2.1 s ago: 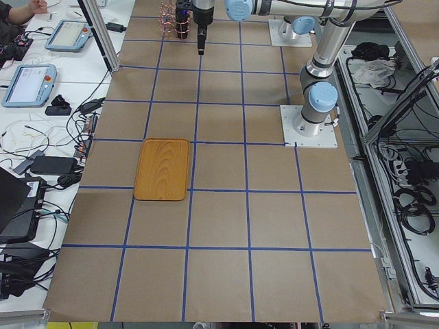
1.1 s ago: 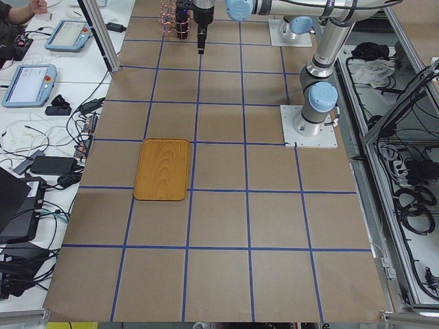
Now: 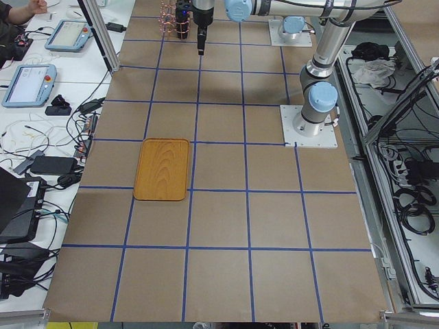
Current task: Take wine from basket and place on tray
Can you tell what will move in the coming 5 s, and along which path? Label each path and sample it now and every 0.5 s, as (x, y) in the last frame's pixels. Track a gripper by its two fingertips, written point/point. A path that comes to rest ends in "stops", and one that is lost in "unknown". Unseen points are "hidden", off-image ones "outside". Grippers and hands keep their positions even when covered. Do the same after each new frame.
dark wine bottle: hidden hidden hidden hidden hidden hidden (207, 38) (210, 55) (210, 66) (209, 73) (207, 81)
robot's left gripper: (201, 55)/(203, 41) (201, 55)/(203, 42) (201, 55)/(203, 41) (201, 56)/(203, 42) (201, 56)/(202, 42) (200, 57)/(202, 43) (198, 66)/(198, 52) (195, 71)/(195, 57) (194, 73)/(195, 58) stops
robot's right gripper: outside outside outside outside outside outside (206, 14)/(208, 10) (212, 35)/(215, 32) (211, 48)/(215, 45) (210, 56)/(214, 53) (209, 58)/(214, 54)

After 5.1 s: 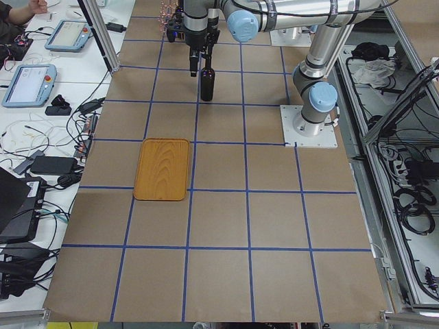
robot's left gripper: (194, 77)/(195, 62) (194, 81)/(195, 66) (194, 80)/(195, 65) (196, 73)/(196, 58) (204, 58)/(205, 45) (210, 62)/(211, 50) (210, 68)/(212, 55) (211, 68)/(212, 60) (211, 67)/(211, 64) (209, 63)/(209, 63) (209, 66)/(210, 58)
robot's right gripper: (208, 58)/(214, 54) (205, 51)/(217, 44) (208, 22)/(217, 13) outside outside outside outside outside outside outside outside

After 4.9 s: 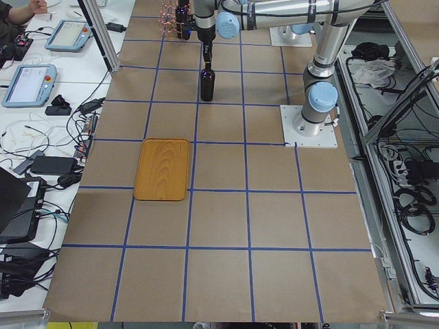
dark wine bottle: (207, 82) (206, 82) (206, 82) (205, 82) (191, 93) (176, 104) (165, 125) (161, 146) (159, 150) (158, 154) (158, 154)
robot's left gripper: (209, 66)/(210, 59) (208, 67)/(209, 55) (207, 69)/(208, 60) (206, 68)/(207, 63) (196, 65)/(197, 61) (176, 81)/(177, 76) (163, 110)/(166, 104) (159, 132)/(162, 126) (158, 140)/(161, 134) (157, 142)/(160, 136) (154, 139)/(162, 123)

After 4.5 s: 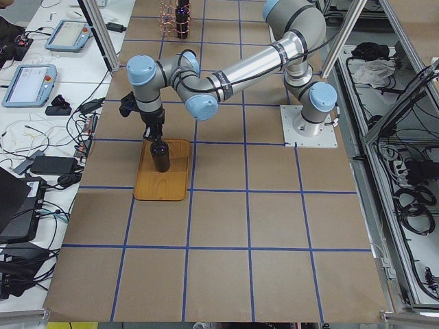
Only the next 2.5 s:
robot's left gripper: (157, 142)/(160, 136) (154, 139)/(162, 123) (165, 107)/(173, 91) (184, 72)/(187, 57) (197, 54)/(198, 39) (206, 48)/(207, 33)

